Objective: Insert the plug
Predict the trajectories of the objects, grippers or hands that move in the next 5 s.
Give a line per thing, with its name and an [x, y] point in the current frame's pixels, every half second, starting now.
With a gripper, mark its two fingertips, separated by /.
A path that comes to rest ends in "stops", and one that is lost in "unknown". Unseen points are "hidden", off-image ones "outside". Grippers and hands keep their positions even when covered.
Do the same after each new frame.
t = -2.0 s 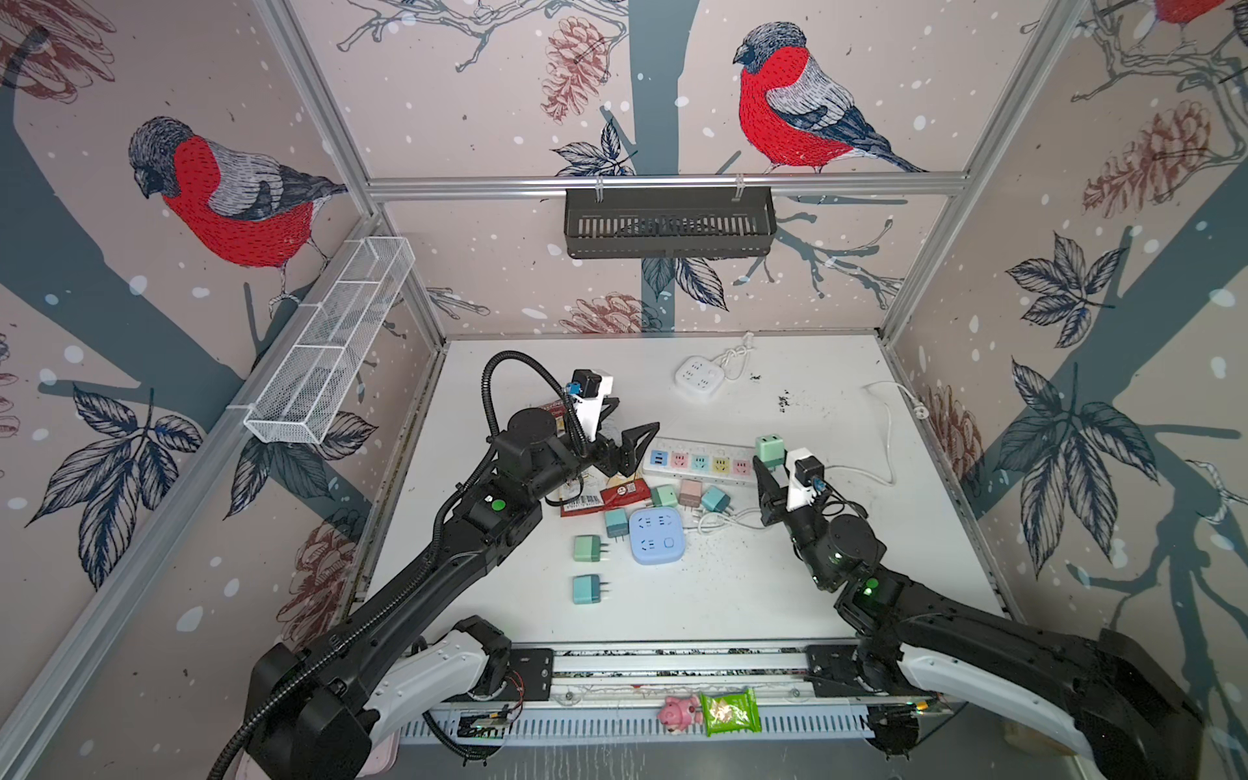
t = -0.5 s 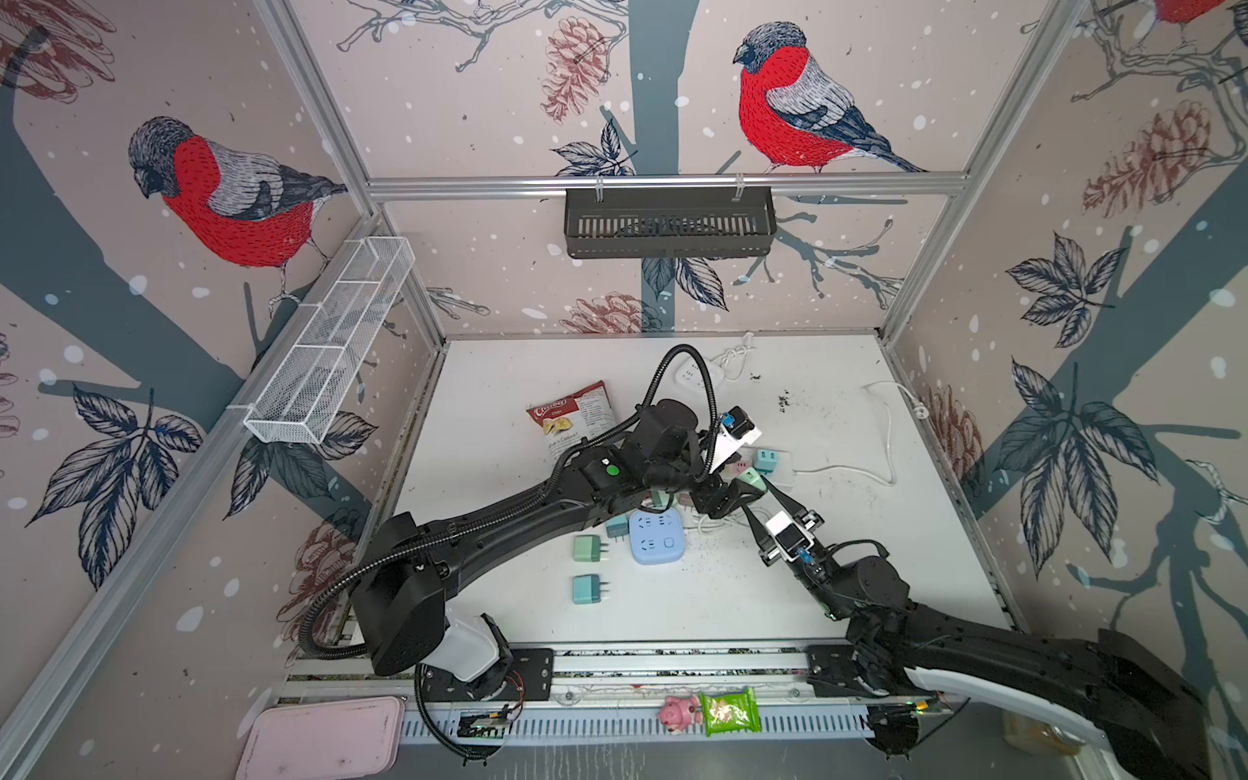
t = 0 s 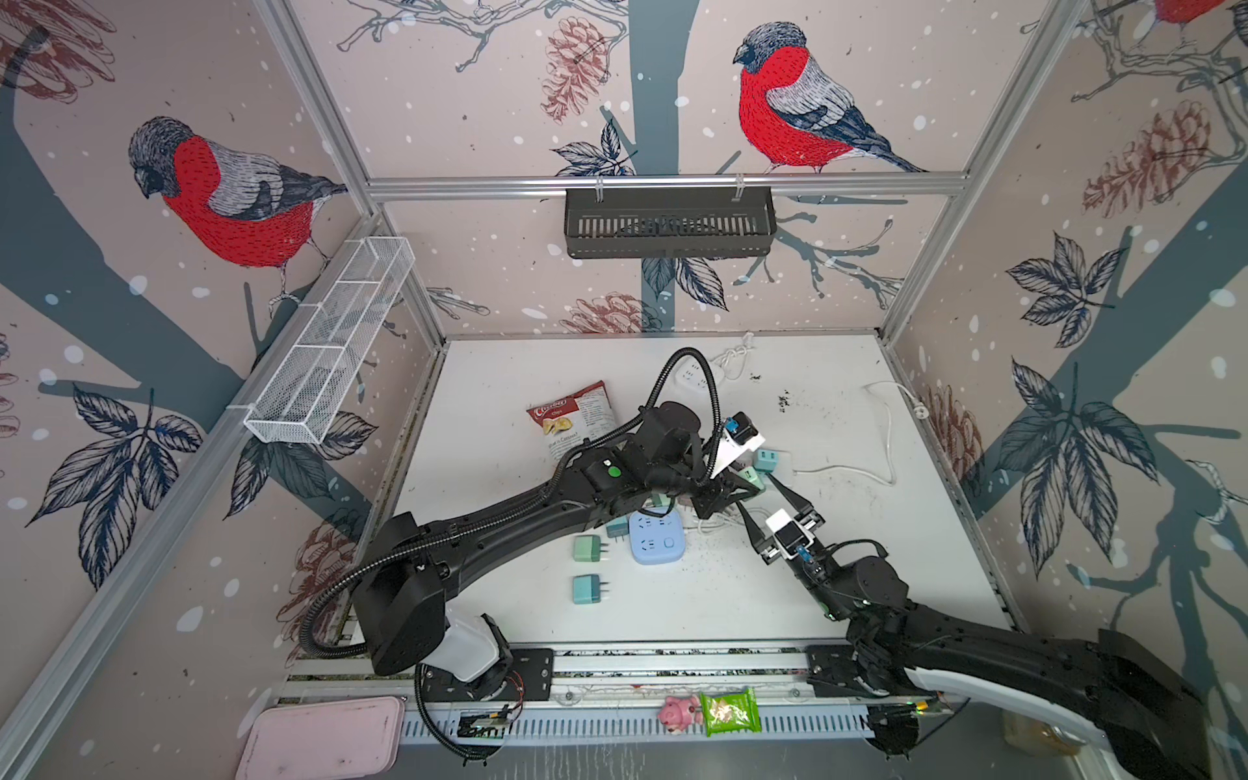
light green plug: [749, 478] [714, 468] hidden hidden hidden hidden hidden hidden hidden hidden hidden
robot's left gripper: [750, 477]/[758, 491] [704, 458]/[713, 472] [703, 454]/[710, 469] [740, 429]/[744, 443] [741, 444]/[743, 458] [753, 445]/[754, 458] stops
robot's right gripper: [736, 497]/[766, 474] [750, 484]/[803, 454] [805, 446]/[859, 445] [854, 438]/[898, 457] [840, 444]/[883, 463] [850, 440]/[891, 460] stops

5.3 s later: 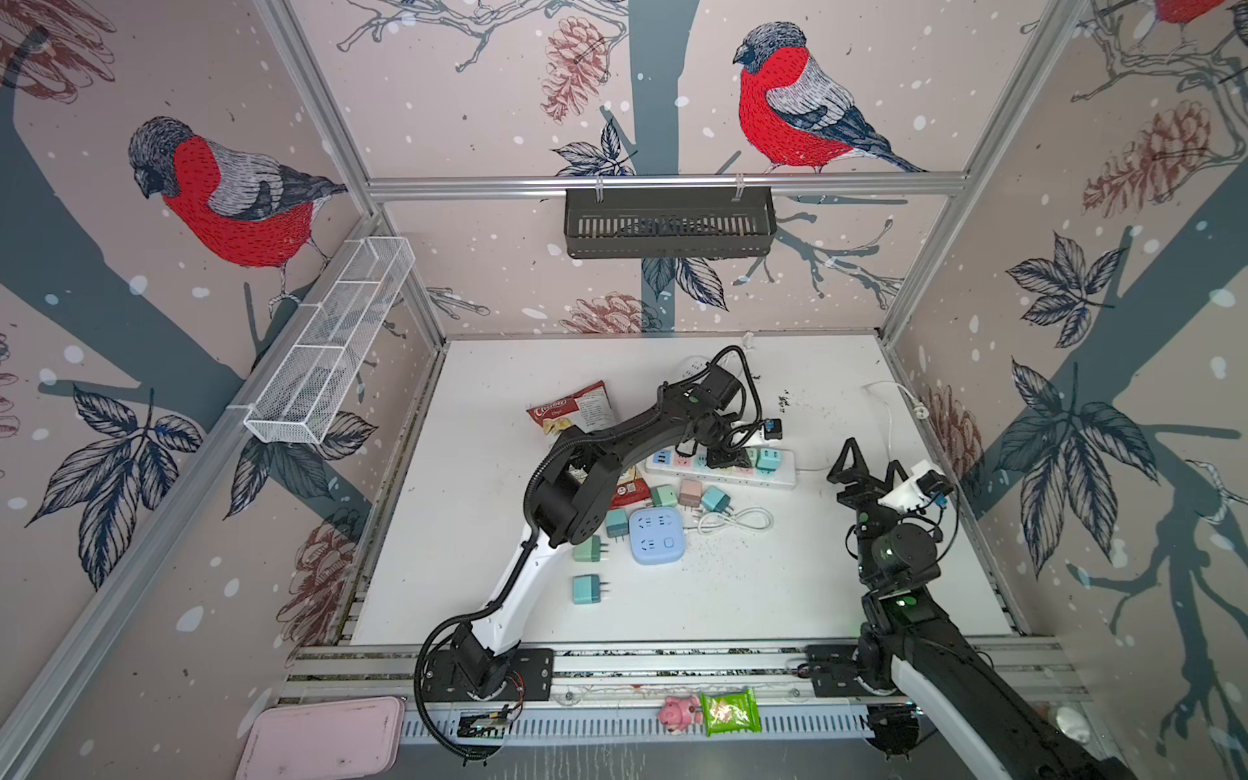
robot's left gripper: [749, 452]/[749, 465] [749, 453]/[749, 465] [737, 436]/[741, 480] [685, 408]/[715, 454] [631, 366]/[679, 377] [573, 385]/[624, 379] [590, 380]/[640, 379] [583, 377]/[635, 376] stops
robot's right gripper: [851, 440]/[892, 461] [851, 440]/[892, 461] [851, 441]/[891, 462] [847, 436]/[883, 466] [790, 445]/[827, 461] [736, 484]/[757, 486] [714, 501]/[740, 500] [695, 507]/[732, 504] [698, 518]/[737, 515] [704, 502]/[742, 502] [709, 507]/[745, 504]

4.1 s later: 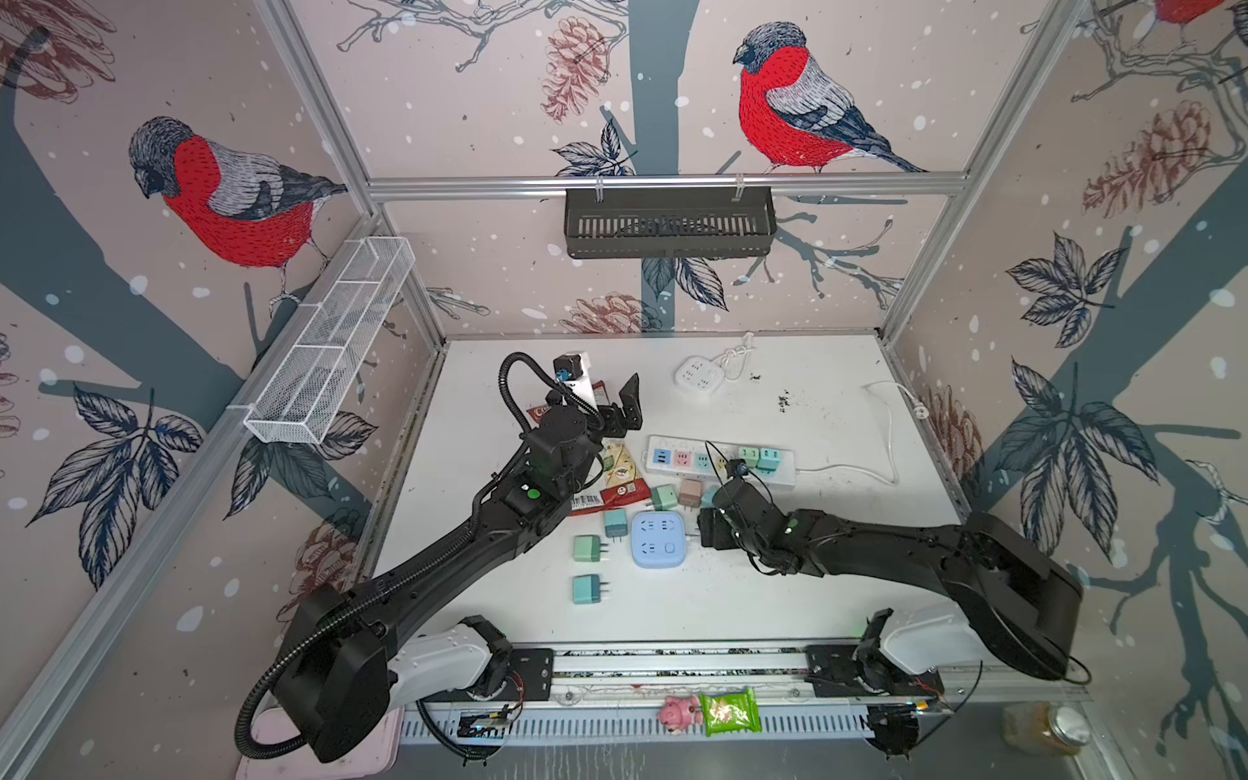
teal plug: hidden hidden hidden [716, 499] [716, 499] hidden [744, 430] [736, 440] stops
robot's left gripper: [583, 376]/[635, 376] [582, 375]/[634, 374] [574, 376]/[627, 374] [575, 375]/[628, 374] [576, 375]/[628, 374] [599, 371]/[650, 380] [638, 375]/[683, 398] [675, 388]/[709, 421] [711, 405]/[735, 442] [726, 420]/[743, 451] [736, 430]/[745, 448]
robot's right gripper: [699, 520]/[738, 517] [712, 496]/[749, 497] [707, 510]/[743, 506] [705, 500]/[731, 497] [706, 500]/[723, 498] [717, 469]/[738, 466] [735, 429]/[757, 426] [718, 451]/[738, 436] [724, 440]/[745, 425] [723, 447]/[743, 430] [715, 446]/[734, 428]

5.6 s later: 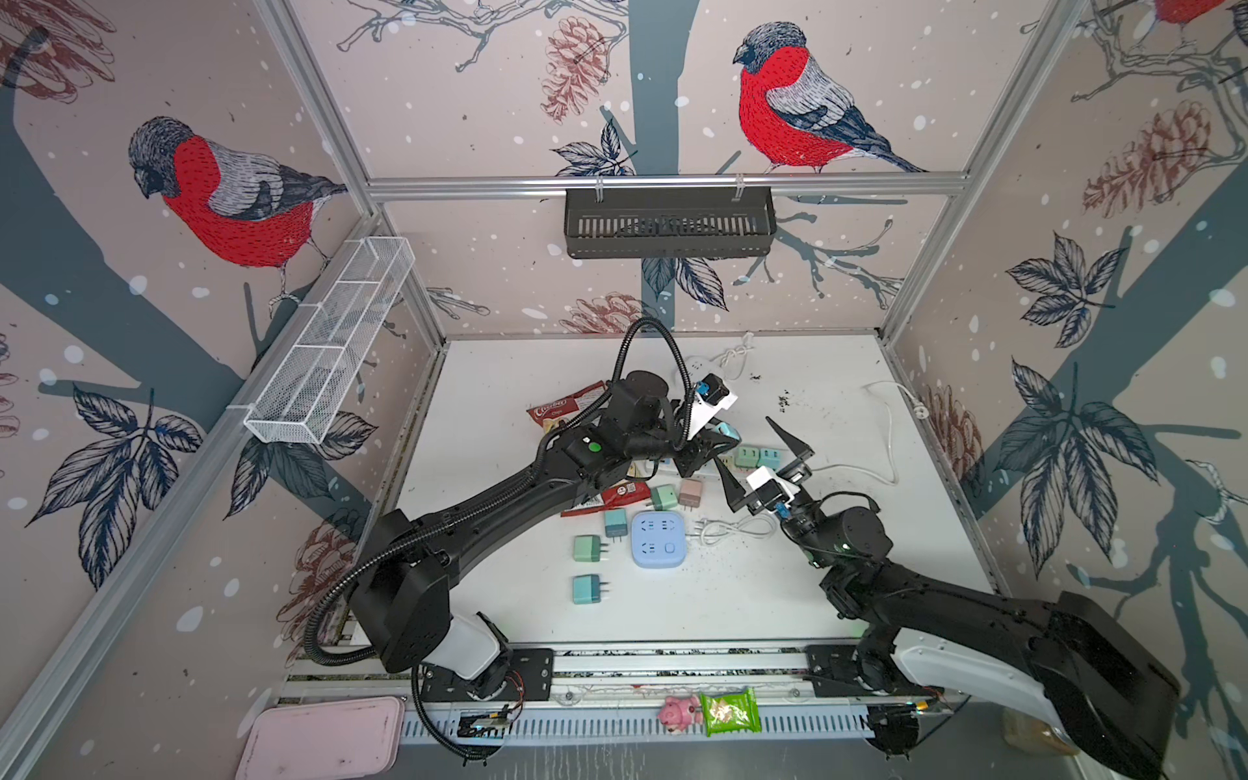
robot's left gripper: [728, 428]/[736, 442] [701, 414]/[710, 427] [716, 427]/[722, 440] [717, 450]/[721, 464] [725, 447]/[727, 461] stops
robot's right gripper: [716, 455]/[766, 418] [768, 463]/[825, 441] [810, 449]/[866, 448] [818, 444]/[867, 456] stops

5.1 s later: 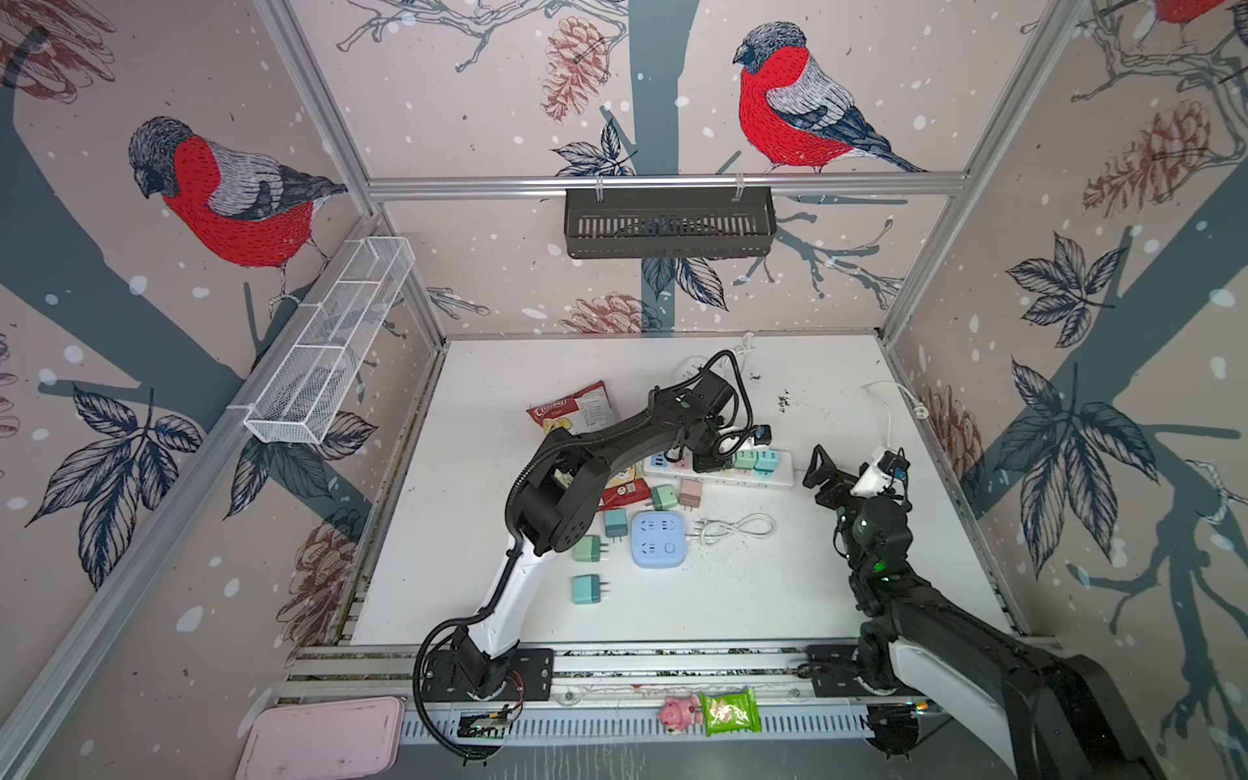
robot's left gripper: [730, 454]/[731, 467] [733, 454]/[734, 466] [731, 453]/[733, 467] [711, 440]/[717, 483] [664, 399]/[691, 445] [588, 338]/[639, 345] [549, 352]/[600, 341] [522, 388]/[567, 366] [500, 402]/[538, 370] stops
robot's right gripper: [818, 448]/[862, 465] [817, 448]/[861, 465] [816, 445]/[860, 462] [820, 440]/[864, 459] [863, 421]/[892, 458] [817, 425]/[852, 443] [727, 439]/[764, 448] [683, 465]/[710, 469] [675, 484]/[700, 488] stops

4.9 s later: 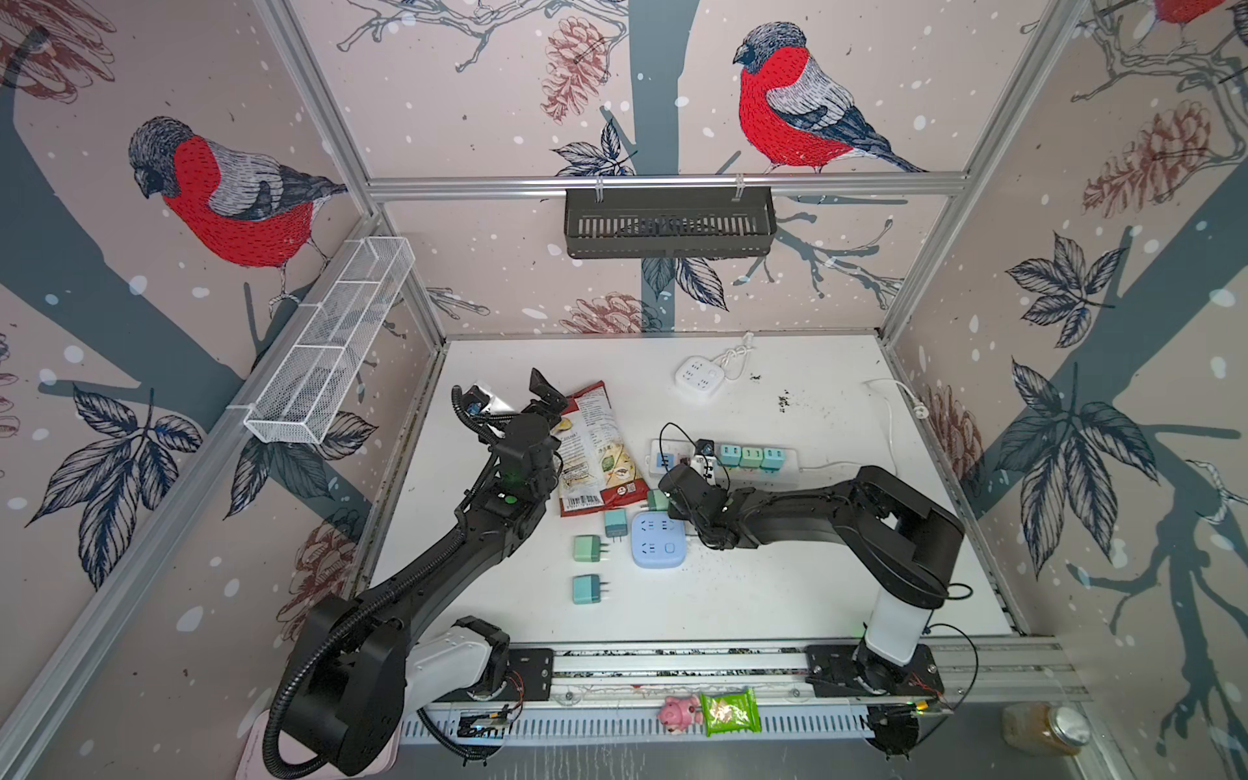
pink plug: hidden hidden [729, 443] [749, 396] [768, 419] [743, 460] [730, 460] [727, 457] [722, 454] [704, 433] [675, 392]
robot's left gripper: [497, 404]/[534, 371] [509, 393]/[550, 366] [525, 373]/[573, 359] [565, 343]/[612, 344] [598, 384]/[636, 399] [683, 403]/[706, 432] [701, 419]/[723, 448] [717, 434]/[736, 462] [729, 445]/[736, 456] [717, 434]/[726, 446] [666, 394]/[678, 404]
robot's right gripper: [674, 488]/[697, 491] [683, 483]/[703, 486] [717, 442]/[738, 445] [735, 396]/[756, 397] [753, 421]/[774, 413] [729, 465]/[748, 448] [714, 464]/[734, 446] [714, 464]/[734, 445] [709, 462]/[728, 444] [708, 468]/[756, 427] [722, 430]/[772, 394]

